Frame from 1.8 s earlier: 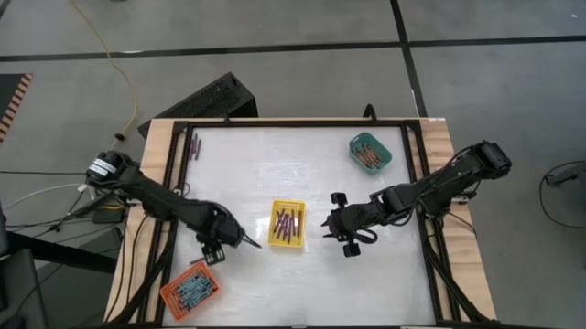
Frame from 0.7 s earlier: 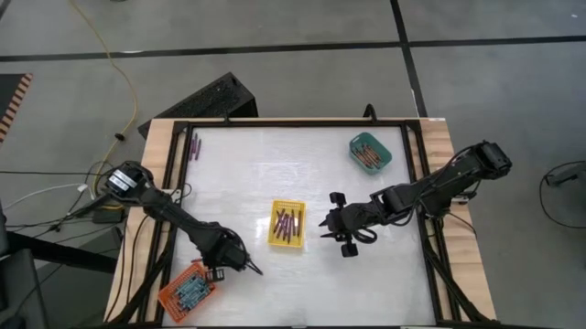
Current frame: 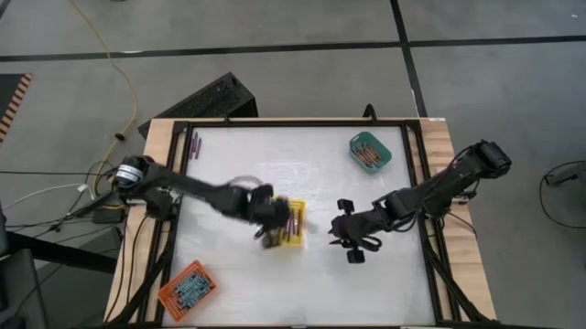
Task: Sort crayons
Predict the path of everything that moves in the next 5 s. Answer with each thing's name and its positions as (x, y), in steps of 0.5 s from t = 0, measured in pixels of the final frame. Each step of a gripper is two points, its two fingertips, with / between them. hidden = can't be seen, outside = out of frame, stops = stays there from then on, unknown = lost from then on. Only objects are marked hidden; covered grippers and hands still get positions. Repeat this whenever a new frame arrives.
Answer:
left gripper: (255, 238)/(256, 235) (259, 231)/(262, 228) (263, 224)/(268, 221) (225, 167)/(230, 162) (196, 141)/(205, 140) (192, 142)/(204, 142) (193, 137)/(206, 138) (194, 139)/(206, 141) (196, 141)/(206, 143) (201, 143)/(210, 145) (199, 139)/(206, 140)
right gripper: (328, 233)/(329, 243) (332, 235)/(333, 246) (336, 237)/(338, 248) (336, 234)/(337, 245) (335, 232)/(335, 243) (333, 227)/(333, 239) (334, 229)/(334, 240) (335, 231)/(336, 242) (336, 233)/(337, 245) (338, 235)/(338, 246) (340, 239)/(340, 250)

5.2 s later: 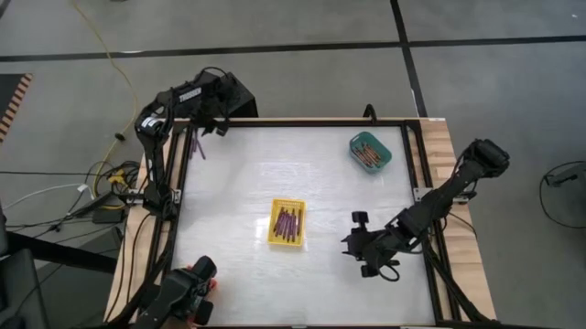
left gripper: (195, 135)/(202, 137) (197, 139)/(203, 140) (213, 142)/(217, 144) (217, 135)/(224, 136) (204, 124)/(215, 124) (198, 130)/(210, 130) (194, 146)/(206, 147) (191, 157)/(202, 158) (192, 154)/(205, 154) (193, 152)/(205, 151) (195, 151)/(203, 149)
right gripper: (341, 241)/(342, 253) (342, 245)/(343, 256) (342, 244)/(343, 255) (338, 236)/(339, 247) (336, 230)/(337, 242) (336, 230)/(336, 242) (335, 233)/(336, 244) (334, 234)/(335, 246) (331, 234)/(331, 245) (331, 235)/(332, 246) (331, 239)/(333, 250)

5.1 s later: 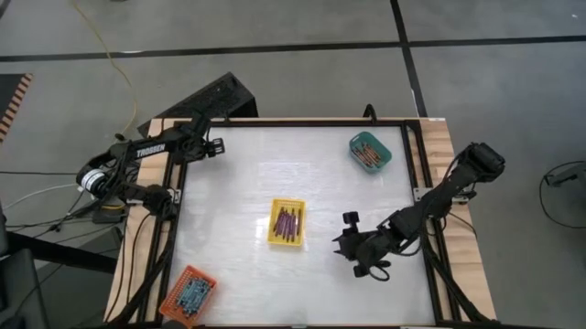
left gripper: (195, 151)/(202, 149) (192, 151)/(201, 150) (191, 152)/(203, 151) (192, 151)/(202, 150) (192, 151)/(201, 150) (192, 150)/(200, 149) (194, 150)/(200, 149) (195, 150)/(200, 149) (196, 150)/(200, 148) (209, 163)/(213, 161) (232, 185)/(235, 182)
right gripper: (331, 240)/(333, 251) (330, 247)/(332, 258) (325, 248)/(326, 259) (322, 249)/(324, 260) (320, 250)/(322, 261) (319, 251)/(320, 262) (314, 245)/(315, 257) (313, 245)/(314, 257) (314, 249)/(316, 261) (317, 251)/(319, 263) (320, 252)/(322, 263)

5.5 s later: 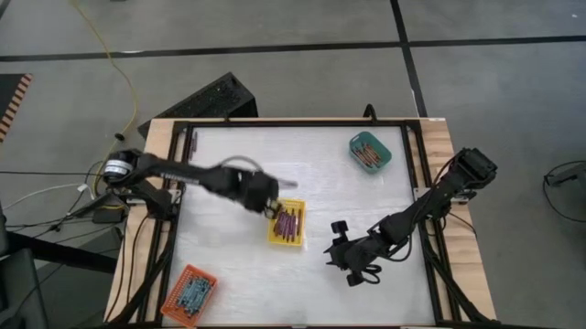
left gripper: (255, 207)/(257, 203) (265, 228)/(268, 224) (273, 233)/(275, 229) (272, 235)/(275, 232) (260, 234)/(271, 232) (261, 220)/(275, 220) (255, 220)/(269, 216) (255, 210)/(265, 203) (242, 153)/(230, 149) (226, 147)/(213, 143) (222, 148)/(210, 143)
right gripper: (323, 252)/(325, 264) (323, 252)/(325, 264) (321, 252)/(324, 264) (322, 248)/(324, 259) (318, 242)/(319, 254) (306, 223)/(306, 234) (300, 210)/(300, 220) (302, 211)/(302, 221) (304, 218)/(305, 228) (304, 221)/(306, 232) (305, 225)/(306, 236)

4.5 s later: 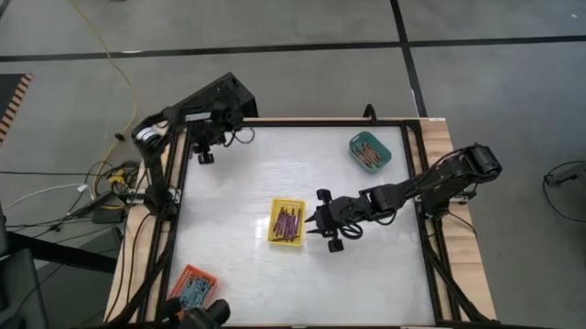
left gripper: (226, 147)/(213, 143) (222, 148)/(210, 143) (219, 148)/(207, 143) (217, 149)/(203, 143) (227, 145)/(214, 141) (223, 144)/(209, 141) (217, 145)/(201, 144) (220, 146)/(203, 150) (228, 145)/(213, 150) (226, 139)/(216, 140) (213, 137)/(201, 135)

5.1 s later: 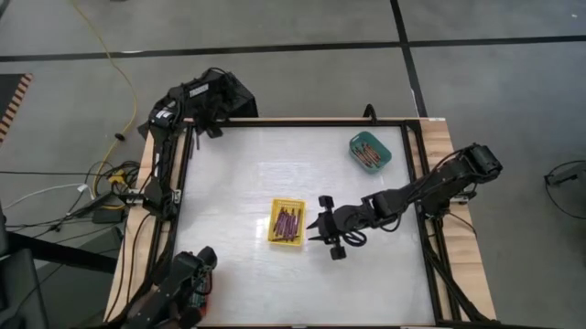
purple crayon: (198, 140) (198, 140) (198, 140) (198, 140) (198, 140) (202, 138) (207, 136) (208, 135) (209, 134) (209, 134) hidden
orange basket of blue crayons: (190, 292) (190, 292) (190, 292) (190, 292) (187, 291) (200, 292) (216, 293) stops
left gripper: (211, 137)/(198, 135) (210, 139)/(198, 139) (209, 140)/(198, 143) (209, 141)/(198, 146) (207, 140)/(197, 146) (215, 137)/(204, 141) (224, 133)/(212, 133) (224, 135)/(213, 135) (224, 136)/(214, 135) (227, 132)/(215, 132) (230, 133)/(218, 131)

